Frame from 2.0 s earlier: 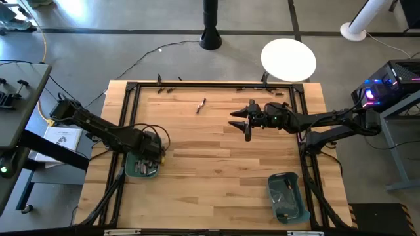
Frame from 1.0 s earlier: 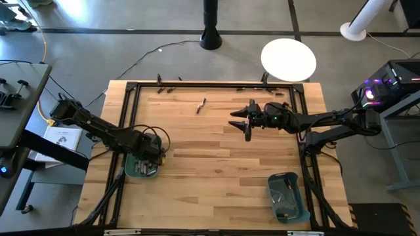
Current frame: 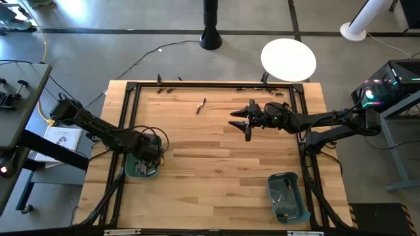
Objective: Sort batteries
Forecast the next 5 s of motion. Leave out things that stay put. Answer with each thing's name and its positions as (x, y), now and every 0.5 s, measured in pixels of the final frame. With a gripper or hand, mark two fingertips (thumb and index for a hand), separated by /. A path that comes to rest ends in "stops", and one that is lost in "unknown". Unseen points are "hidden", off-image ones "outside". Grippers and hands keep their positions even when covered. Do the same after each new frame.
black and copper battery: hidden hidden hidden hidden hidden hidden hidden hidden (138, 157) (153, 152) (178, 145)
robot's left gripper: (145, 157)/(149, 159) (148, 156)/(153, 158) (148, 156)/(151, 158) (147, 155)/(147, 155) (149, 148)/(149, 148) (148, 156)/(152, 158) (147, 156)/(150, 158) (145, 158)/(147, 159) (149, 155)/(150, 156) (165, 132)/(165, 133) (191, 127)/(191, 128)
robot's right gripper: (228, 122)/(230, 115) (228, 122)/(230, 115) (228, 122)/(230, 115) (229, 122)/(230, 115) (229, 122)/(230, 115) (229, 122)/(230, 115) (229, 122)/(230, 115) (229, 123)/(230, 115) (229, 123)/(230, 115) (229, 125)/(230, 118) (217, 137)/(217, 129)

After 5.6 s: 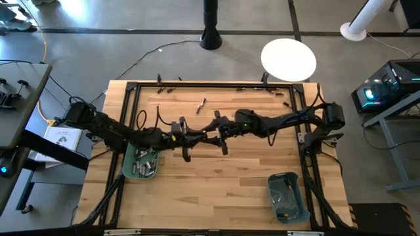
black and copper battery: (207, 136) (210, 135) (222, 132) hidden hidden hidden (288, 191) stops
robot's left gripper: (207, 134)/(207, 135) (207, 134)/(208, 137) (206, 132)/(208, 140) (206, 132)/(208, 140) (205, 131)/(208, 139) (205, 130)/(208, 138) (202, 126)/(206, 133) (200, 128)/(204, 134) (198, 117)/(203, 122) (198, 110)/(203, 116) (196, 105)/(203, 112)
robot's right gripper: (201, 140)/(199, 132) (202, 136)/(201, 135) (244, 148)/(244, 147) (288, 198)/(289, 197) (286, 203)/(288, 202) (295, 205)/(297, 202) (277, 156)/(279, 153) (241, 138)/(242, 135) (236, 123)/(237, 117) (227, 121)/(230, 113) (225, 124)/(228, 116)

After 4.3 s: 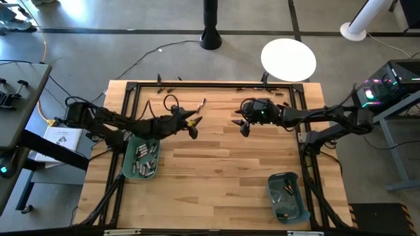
black and copper battery: (198, 109) (198, 109) (198, 109) hidden hidden hidden (208, 124) (208, 124) (209, 125) (225, 131) (241, 138)
robot's left gripper: (197, 111)/(202, 117) (196, 106)/(202, 114) (195, 105)/(202, 111) (196, 110)/(200, 113) (196, 117)/(197, 118) (204, 126)/(205, 127) (208, 126)/(208, 127) (209, 126)/(209, 128) (209, 127)/(209, 128) (209, 125)/(210, 131) (208, 126)/(210, 132)
robot's right gripper: (232, 120)/(235, 112) (225, 123)/(228, 116) (224, 123)/(228, 116) (224, 123)/(228, 116) (225, 130)/(227, 122) (220, 136)/(220, 127) (214, 127)/(215, 116) (209, 130)/(207, 123) (208, 127)/(207, 126) (213, 124)/(213, 122) (247, 146)/(247, 145)

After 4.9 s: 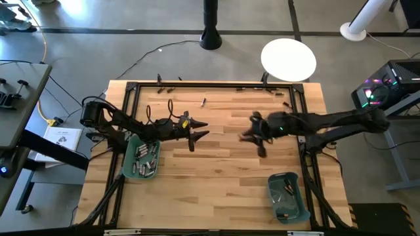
black and copper battery: (241, 138) hidden hidden hidden hidden hidden hidden (282, 189) stops
robot's left gripper: (208, 125)/(210, 132) (208, 128)/(209, 134) (207, 126)/(209, 133) (207, 126)/(209, 133) (207, 127)/(209, 133) (207, 127)/(209, 133) (204, 120)/(207, 126) (195, 99)/(202, 103) (191, 97)/(199, 101) (194, 101)/(201, 105) (195, 104)/(200, 108)
robot's right gripper: (239, 139)/(239, 138) (280, 174)/(280, 173) (293, 191)/(293, 190) (292, 191)/(293, 190) (283, 194)/(283, 193) (282, 194)/(284, 188) (281, 166)/(283, 160) (254, 135)/(258, 127) (239, 128)/(243, 120) (238, 124)/(242, 116) (238, 124)/(242, 116)

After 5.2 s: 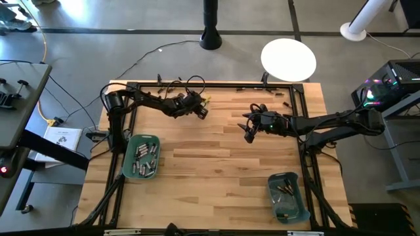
black and copper battery: (203, 102) (206, 100) (205, 99) (206, 100) (208, 107) (211, 116) (214, 126) (223, 132) (235, 137) (247, 141) hidden
hand on the left: outside (178, 234)/(175, 225) (176, 224)/(179, 212) (174, 223)/(178, 212) outside outside outside outside outside outside outside
robot's left gripper: (195, 104)/(200, 107) (202, 96)/(205, 104) (204, 91)/(205, 100) (202, 99)/(202, 105) (199, 104)/(199, 105) (211, 118)/(212, 119) (216, 130)/(216, 132) (216, 130)/(216, 132) (215, 127)/(216, 132) stops
robot's right gripper: (238, 124)/(242, 116) (238, 124)/(242, 115) (238, 124)/(242, 116) (238, 124)/(242, 116) (236, 133)/(239, 124) (220, 135)/(222, 125) (219, 132)/(220, 122) (210, 133)/(210, 129) (214, 128)/(214, 127) (239, 136)/(238, 135) (276, 181)/(276, 180)

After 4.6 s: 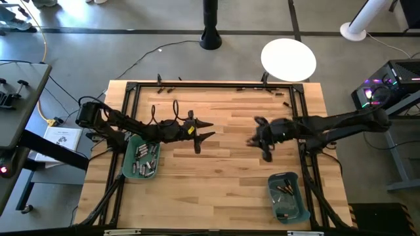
black and copper battery: (249, 142) hidden hidden hidden hidden hidden (289, 204) stops
robot's left gripper: (214, 125)/(215, 132) (214, 125)/(215, 132) (214, 125)/(215, 132) (214, 128)/(215, 135) (214, 126)/(215, 133) (213, 119)/(215, 126) stops
robot's right gripper: (246, 144)/(246, 143) (282, 189)/(282, 187) (287, 207)/(288, 206) (287, 206)/(288, 203) (290, 195)/(292, 192) (271, 122)/(273, 119) (275, 111)/(281, 104) (281, 111)/(287, 105) (283, 106)/(287, 102) (287, 101)/(287, 101) (287, 100)/(287, 100)

